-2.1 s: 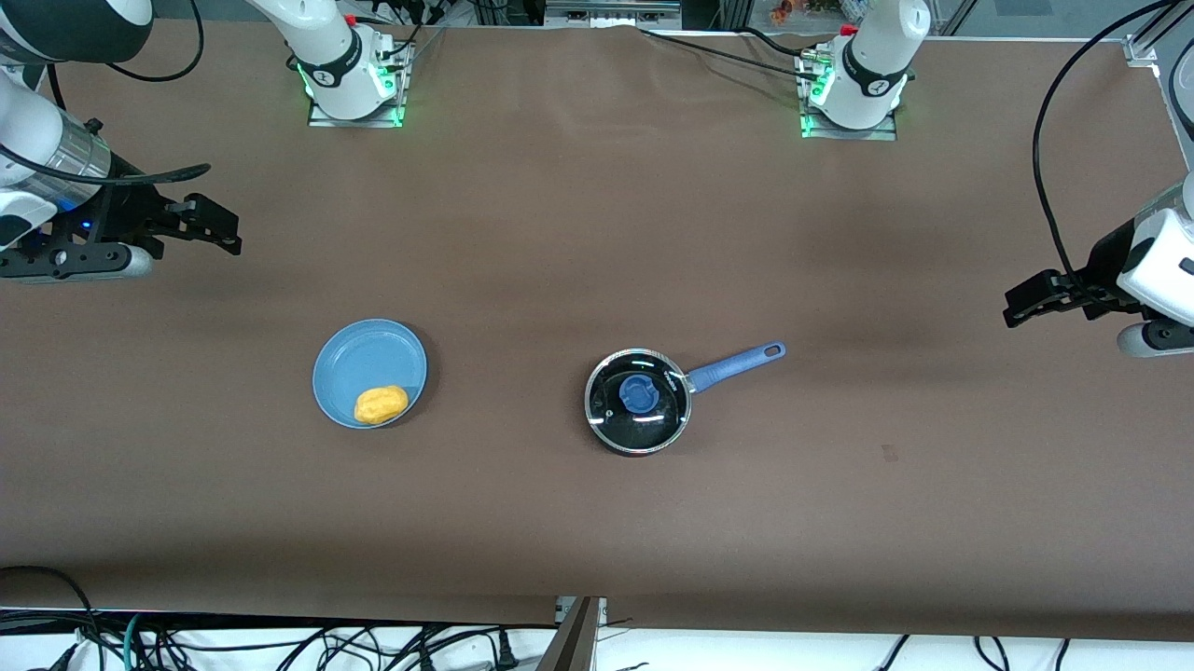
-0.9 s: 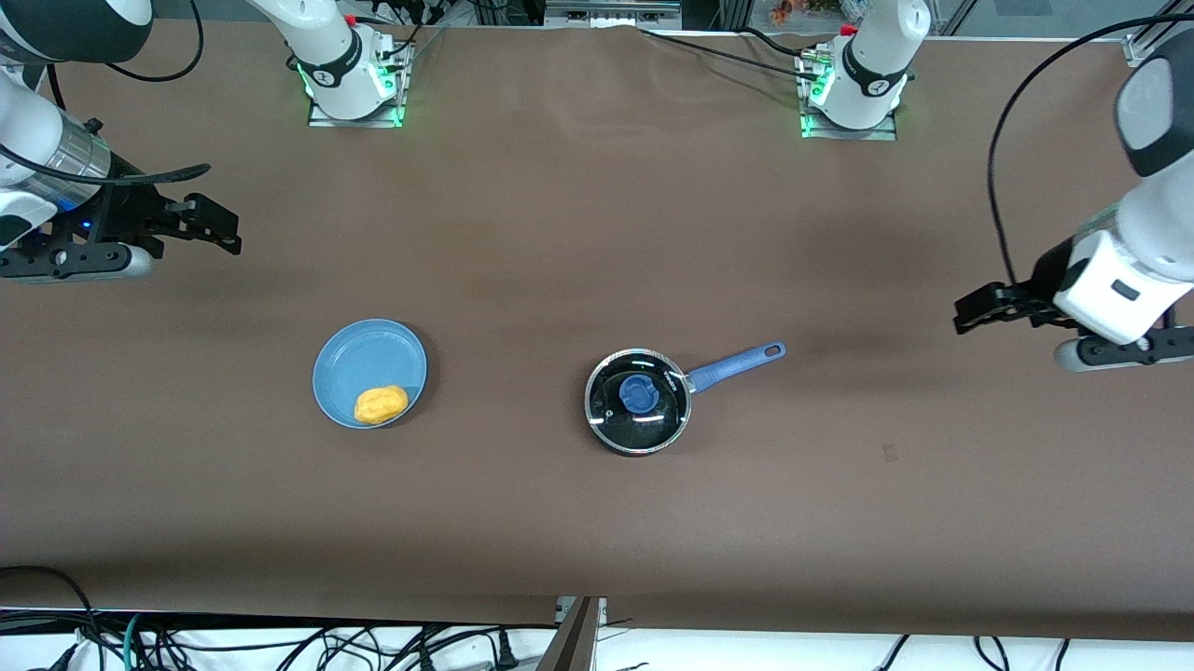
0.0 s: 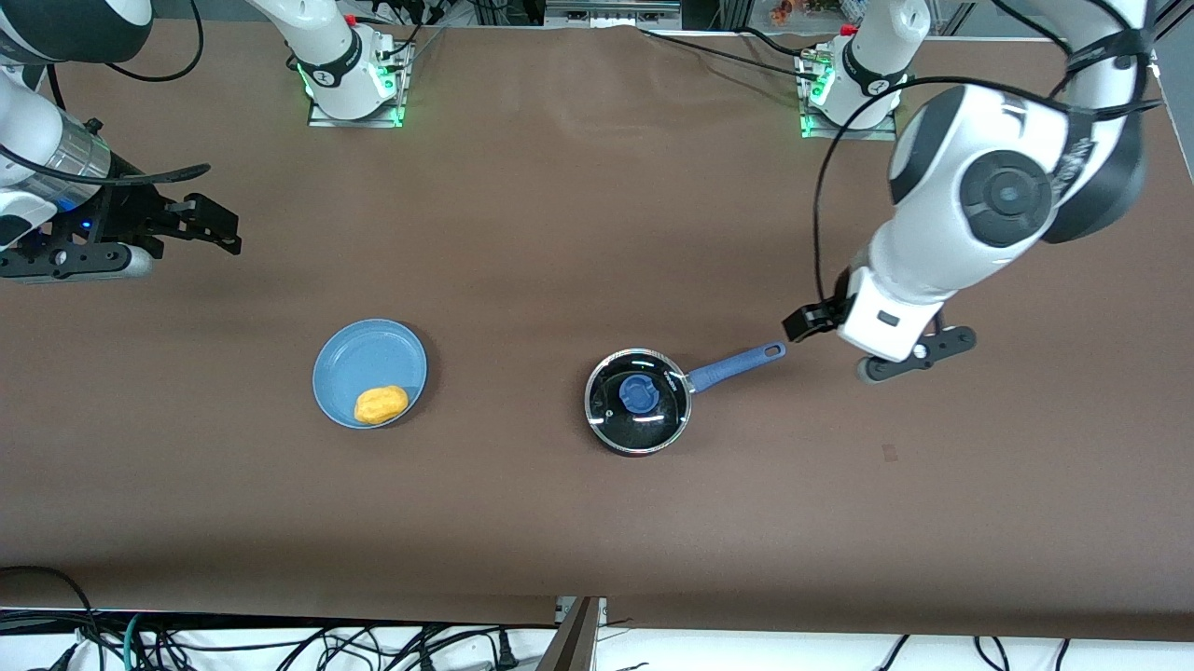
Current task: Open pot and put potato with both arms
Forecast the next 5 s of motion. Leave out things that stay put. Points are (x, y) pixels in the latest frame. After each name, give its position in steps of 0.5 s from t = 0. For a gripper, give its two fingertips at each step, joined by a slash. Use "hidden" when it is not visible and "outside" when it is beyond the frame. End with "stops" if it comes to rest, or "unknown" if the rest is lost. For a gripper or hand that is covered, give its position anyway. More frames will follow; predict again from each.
yellow potato: (381, 404) (381, 404) (381, 404) (381, 404) (381, 404) (381, 404) (377, 404) (371, 403) (360, 399) (355, 397) (337, 376)
robot's left gripper: (797, 335)/(857, 314) (736, 346)/(790, 319) (688, 363)/(734, 330) (652, 376)/(694, 340) (630, 392)/(667, 354) (618, 409)/(651, 370) (618, 412)/(651, 373) (619, 412)/(650, 375) (621, 408)/(643, 383) stops
robot's right gripper: (164, 251)/(234, 248) (164, 251)/(234, 248) (164, 253)/(235, 249) (229, 312)/(291, 309) (257, 363)/(315, 360) (326, 392)/(374, 405) (346, 394)/(390, 412) (350, 386)/(390, 404) (340, 389)/(376, 403) (342, 390)/(370, 401) (320, 370)/(352, 381)

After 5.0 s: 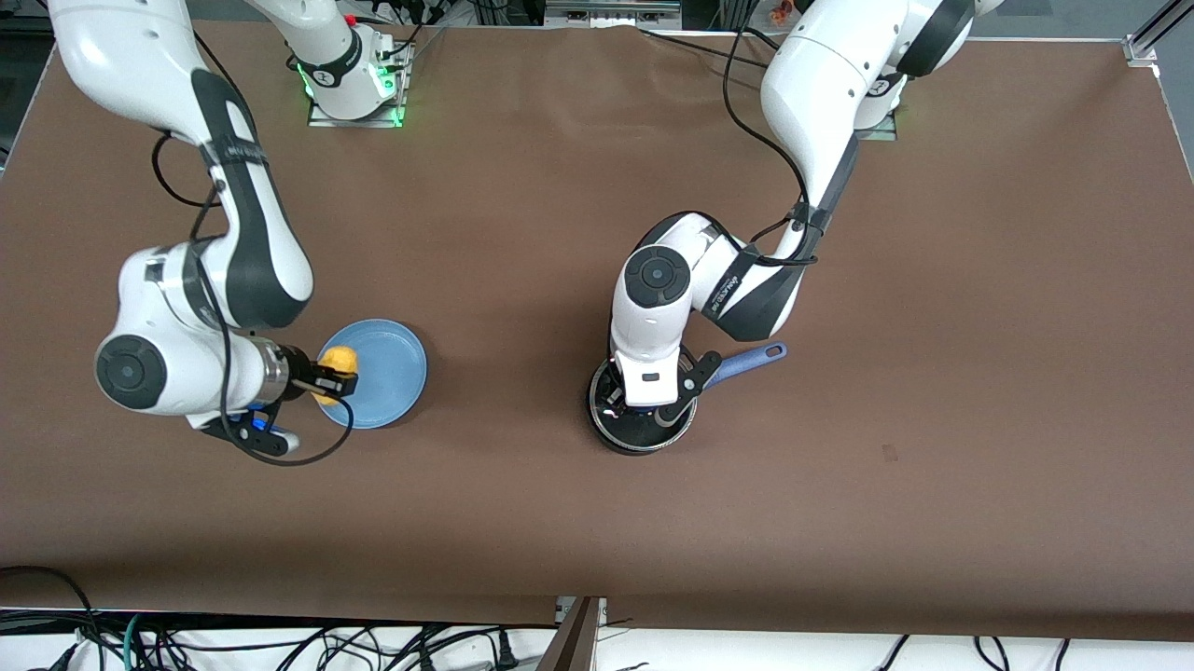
yellow potato: (336, 375) (341, 344) (427, 320) (527, 313) (575, 354) (600, 374) (615, 387) (630, 410) (643, 414) (652, 408) (659, 404)
glass lid with blue knob: (642, 397) (654, 395) (690, 397) (770, 394) (843, 386) (903, 383) (926, 386) (927, 380) (910, 369) (886, 358) (864, 350)
robot's left gripper: (623, 406)/(642, 384) (634, 405)/(653, 382) (667, 407)/(688, 382) (747, 405)/(772, 380) (824, 392)/(853, 370) (889, 384)/(921, 368) (906, 387)/(938, 375) (910, 376)/(940, 367) (906, 358)/(935, 351) (882, 341)/(908, 335) (843, 347)/(868, 342)
robot's right gripper: (318, 368)/(351, 378) (321, 338)/(356, 347) (409, 312)/(442, 327) (511, 301)/(541, 317) (559, 353)/(583, 372) (593, 360)/(617, 379) (606, 365)/(629, 388) (595, 363)/(628, 397) (522, 373)/(563, 405) (383, 347)/(438, 365) (280, 289)/(343, 292)

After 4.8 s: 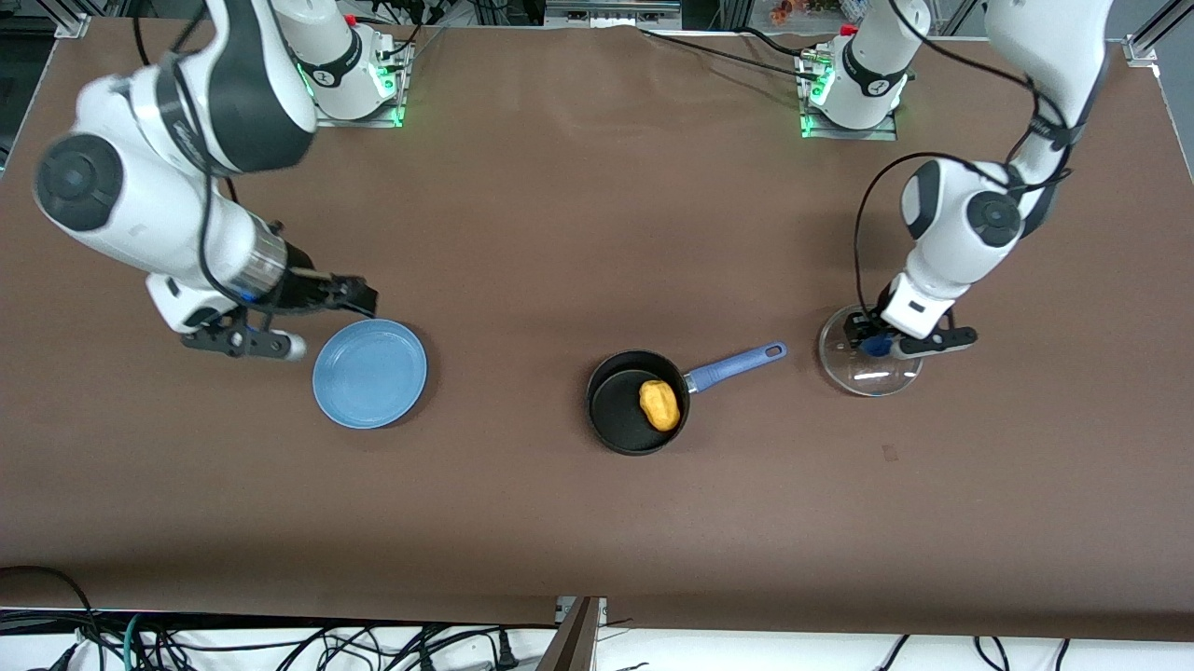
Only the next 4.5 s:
robot's left gripper: (854, 345)/(880, 340) (844, 347)/(864, 343) (836, 350)/(880, 343) (858, 355)/(906, 347) (889, 347)/(941, 337) (934, 313)/(993, 302) (953, 314)/(1012, 301) (964, 325)/(1026, 314) (988, 356)/(1052, 345) (1002, 357)/(1068, 349)
robot's right gripper: (310, 304)/(370, 311) (226, 278)/(293, 274) (200, 277)/(270, 270) (147, 273)/(221, 269) stops

